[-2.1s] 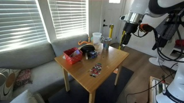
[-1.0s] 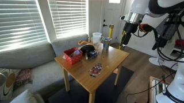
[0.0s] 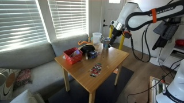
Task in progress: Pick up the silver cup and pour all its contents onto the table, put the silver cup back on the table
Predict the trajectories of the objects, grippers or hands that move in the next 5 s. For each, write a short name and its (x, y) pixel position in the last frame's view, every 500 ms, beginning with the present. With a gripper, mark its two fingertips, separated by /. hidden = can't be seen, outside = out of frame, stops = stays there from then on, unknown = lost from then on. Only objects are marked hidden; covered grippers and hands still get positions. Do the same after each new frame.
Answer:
silver cup: (107, 43) (107, 43) (107, 43) (107, 43) (108, 44) (111, 45) (109, 46) (105, 52) (101, 56) (98, 57) (96, 53)
white charger with cable: (103, 41) (103, 41) (103, 41) (103, 41) (104, 42) (105, 43) (102, 45) (96, 52) (92, 56) (91, 55) (92, 54)
gripper: (111, 43)/(109, 47) (108, 39)/(106, 44) (106, 40)/(105, 44) (106, 42)/(105, 44) (107, 42)/(106, 42) (110, 42)/(110, 42) (110, 41)/(110, 41) (104, 46)/(104, 46) (101, 51)/(101, 51) (98, 53)/(98, 52) (96, 50)/(96, 49)

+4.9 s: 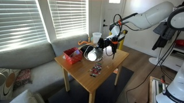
silver cup: (95, 54) (99, 47) (104, 42) (109, 39) (111, 40) (109, 41) (107, 40) (105, 40) (105, 41) (106, 43) (106, 43)
gripper: (96, 50)/(96, 50) (97, 47)/(97, 46) (106, 33)/(106, 33) (109, 35)/(109, 34) (111, 36)/(111, 36) (109, 36)/(108, 36) (107, 36)/(107, 36) (105, 37)/(105, 37) (104, 40)/(104, 40) (105, 41)/(104, 42) (107, 37)/(106, 39)

